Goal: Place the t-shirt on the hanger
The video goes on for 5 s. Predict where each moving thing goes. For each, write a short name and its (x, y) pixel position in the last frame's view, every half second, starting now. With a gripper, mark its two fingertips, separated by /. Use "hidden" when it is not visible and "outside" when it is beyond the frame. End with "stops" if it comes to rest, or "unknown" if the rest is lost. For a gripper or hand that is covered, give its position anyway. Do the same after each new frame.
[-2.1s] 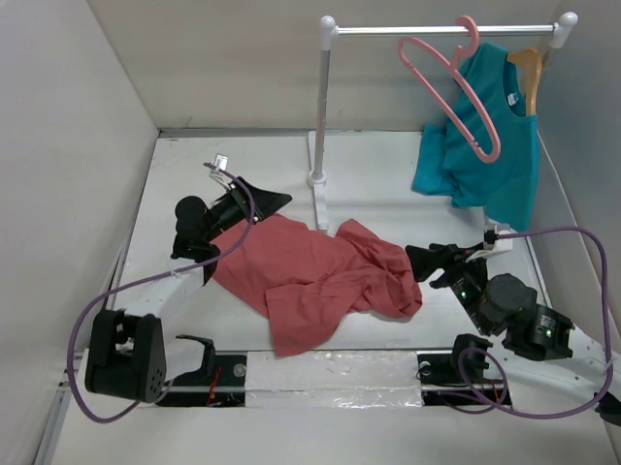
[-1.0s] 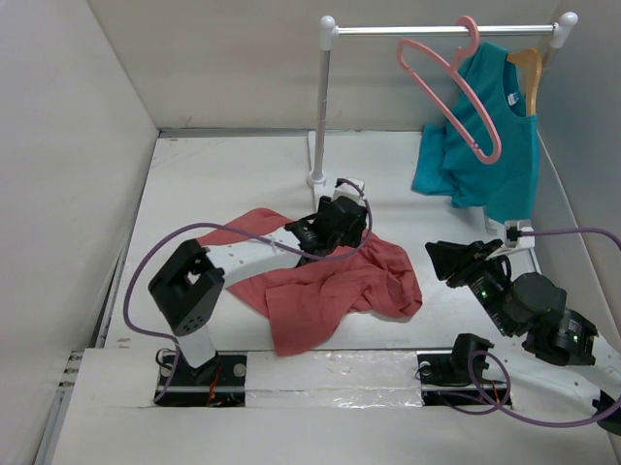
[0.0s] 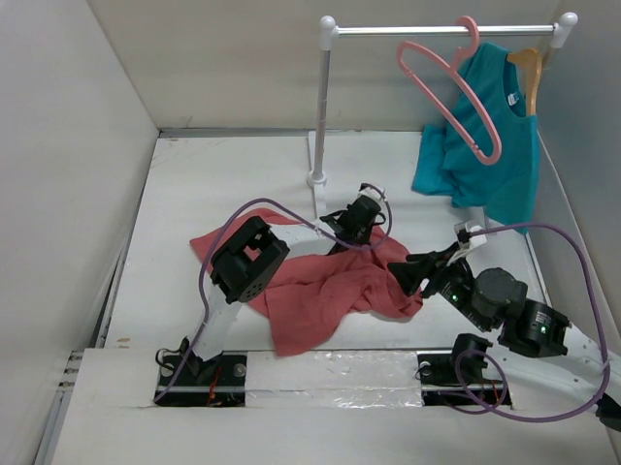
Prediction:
red t-shirt: (310, 277) (297, 265) (285, 254) (285, 254) (285, 254) (281, 250) (282, 264) (286, 276) (289, 285) stops
robot's left gripper: (363, 232)/(363, 232) (334, 201)/(334, 201) (290, 192)/(290, 192) (293, 193)/(293, 193) (293, 193)/(293, 193) (293, 175)/(293, 175) (272, 169)/(272, 169) (249, 194)/(257, 191) (325, 258)/(330, 259) (329, 263)/(339, 267) (323, 260)/(332, 263)
robot's right gripper: (388, 259)/(405, 253) (383, 261)/(383, 261) (342, 285)/(361, 277) (320, 260)/(330, 257) (323, 263)/(329, 262) (329, 274)/(329, 274) (359, 352)/(359, 352) (348, 345)/(359, 333) (387, 267)/(387, 267) (389, 270)/(396, 269) (389, 271)/(399, 269)

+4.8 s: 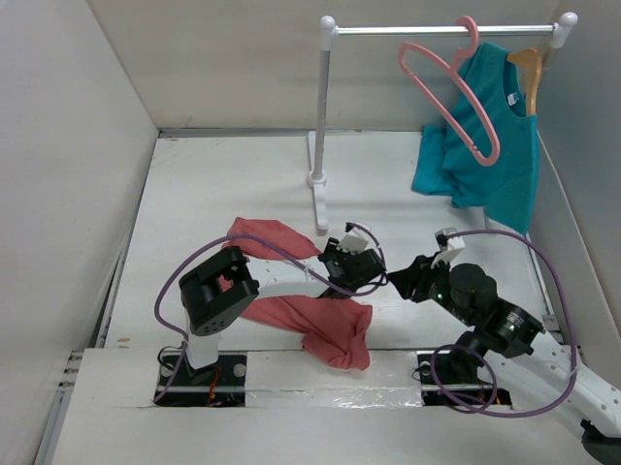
robot's left gripper: (326, 262)/(336, 265) (322, 260)/(326, 262) (317, 263)/(323, 265) (313, 261)/(313, 261) (303, 262)/(303, 262) (307, 263)/(307, 263) (306, 264)/(306, 264) (307, 261)/(307, 261) (306, 259)/(306, 259) (315, 243)/(325, 245) (331, 241)/(347, 248)
robot's right gripper: (388, 271)/(398, 269) (390, 271)/(392, 271) (381, 270)/(392, 268) (379, 270)/(379, 270) (340, 276)/(351, 271) (323, 268)/(334, 262) (314, 260)/(324, 253) (316, 264)/(326, 257) (331, 230)/(331, 230) (354, 223)/(354, 223) (353, 229)/(353, 229)

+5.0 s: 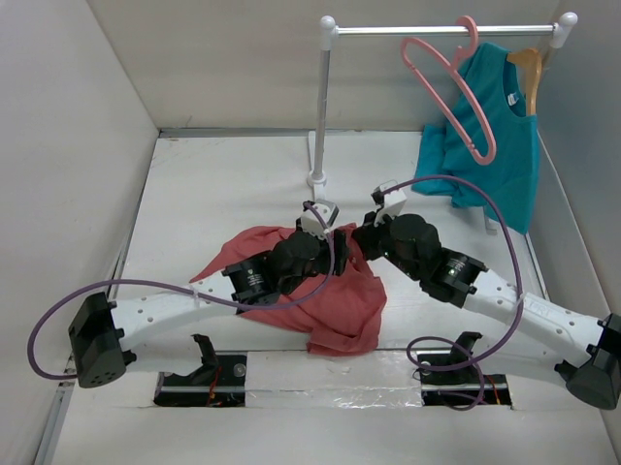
pink plastic hanger: (451, 94) (451, 94) (451, 94) (451, 94) (451, 94) (451, 94) (451, 94) (451, 94) (445, 92) (445, 83) (441, 130)
robot's left gripper: (331, 241)/(347, 248) (337, 235)/(343, 237) (338, 232)/(338, 232) (331, 222)/(331, 222) (339, 233)/(339, 233) (345, 232)/(345, 232) (345, 242)/(345, 242) (343, 244)/(343, 244) (338, 245)/(338, 245) stops
robot's right gripper: (353, 229)/(353, 229) (350, 230)/(350, 230) (353, 229)/(353, 229) (358, 217)/(358, 217) (368, 222)/(368, 222) (371, 232)/(380, 229) (474, 80)/(508, 82) (465, 98)/(494, 99) (449, 99)/(456, 98) (451, 90)/(454, 90) (430, 141)/(433, 141)

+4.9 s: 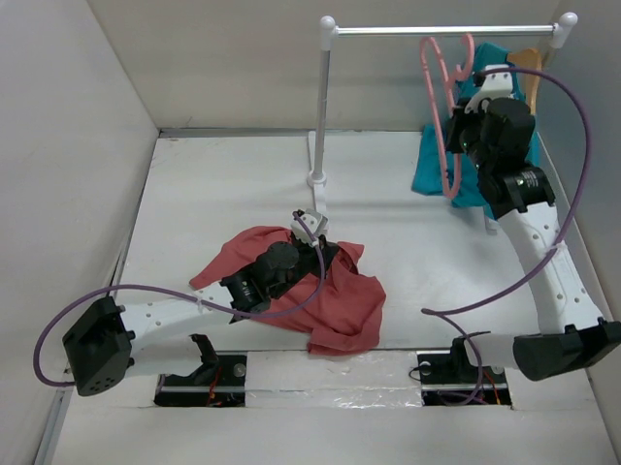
red t-shirt: (298, 286) (301, 279) (302, 273) (301, 270) (298, 263) (293, 249) (294, 235) (294, 232) (291, 232) (289, 228) (284, 223)
pink plastic hanger: (446, 111) (421, 203) (407, 251) (396, 258) (376, 240) (341, 210) (328, 190) (329, 187) (327, 188) (320, 181) (312, 177)
robot's left gripper: (336, 245)/(336, 245) (334, 215)/(334, 215) (332, 188)/(332, 188) (330, 185)/(330, 185) (324, 183)/(324, 183) (360, 195)/(360, 195) (334, 195)/(349, 201) (286, 155)/(309, 150) (312, 154)/(333, 149) (320, 150)/(332, 145) (321, 152)/(324, 151)
robot's right gripper: (447, 120)/(450, 120) (414, 232)/(416, 232) (422, 264)/(424, 263) (410, 271)/(412, 271) (392, 249)/(393, 248) (344, 223)/(346, 222) (350, 207)/(352, 206) (349, 211)/(350, 210) (345, 212)/(347, 211) (330, 206)/(331, 205) (319, 212)/(329, 205)

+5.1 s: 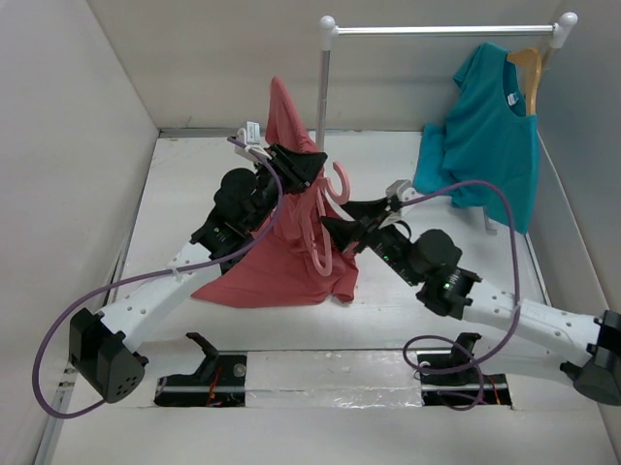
red t-shirt: (283, 223) (281, 225) (281, 225) (275, 224) (275, 225) (278, 231) (277, 231) (284, 255) (290, 266) stops
pink plastic hanger: (310, 178) (307, 182) (305, 183) (303, 175) (304, 177) (309, 191) (303, 194) (298, 221) (297, 237) (295, 242) (294, 244)
robot's left gripper: (318, 154)/(321, 153) (317, 158)/(320, 157) (316, 161)/(318, 160) (311, 149)/(313, 148) (307, 137)/(308, 135) (310, 136)/(311, 134) (299, 139)/(300, 138) (307, 190)/(309, 189) (307, 210)/(308, 208) (302, 210)/(303, 209) (306, 215)/(307, 214)
robot's right gripper: (322, 213)/(340, 200) (350, 238)/(368, 224) (335, 250)/(346, 239) (319, 274)/(319, 274) (318, 297)/(318, 297) (320, 317)/(320, 317) (333, 304)/(333, 304) (306, 312)/(312, 306) (311, 287)/(311, 287) (294, 284)/(305, 276) (289, 282)/(300, 274)

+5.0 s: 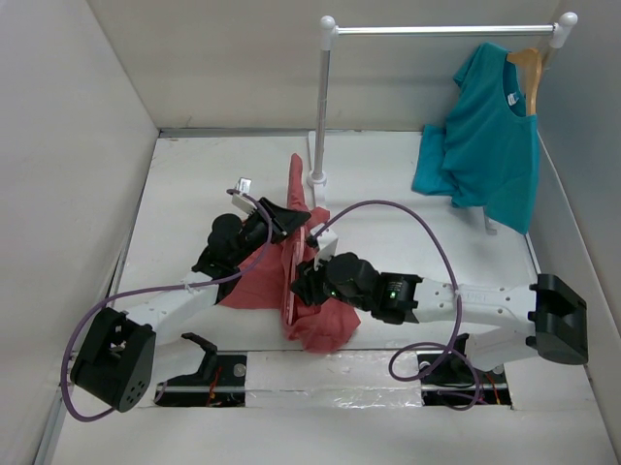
red t-shirt: (291, 270) (290, 267) (290, 267) (292, 263) (292, 260) (296, 262) (297, 263) (298, 263) (297, 259) (311, 249) (350, 226)
pink plastic hanger: (294, 244) (294, 235) (296, 235) (312, 234) (321, 236) (334, 236) (335, 238) (336, 237) (343, 234) (353, 197) (379, 162)
robot's left gripper: (306, 215)/(307, 213) (303, 212)/(305, 211) (302, 212)/(303, 211) (294, 208)/(304, 202) (268, 194)/(283, 187) (276, 188)/(291, 183) (297, 190)/(304, 191) (302, 194)/(306, 194) (300, 168)/(300, 168) (295, 130)/(295, 130) (267, 118)/(274, 117)
robot's right gripper: (290, 283)/(301, 275) (296, 275)/(298, 275) (309, 269)/(309, 269) (329, 265)/(330, 265) (345, 267)/(346, 267) (354, 270)/(355, 270) (355, 270)/(355, 270) (356, 267)/(356, 267) (355, 273)/(356, 272) (374, 245)/(374, 245) (414, 177)/(414, 176)

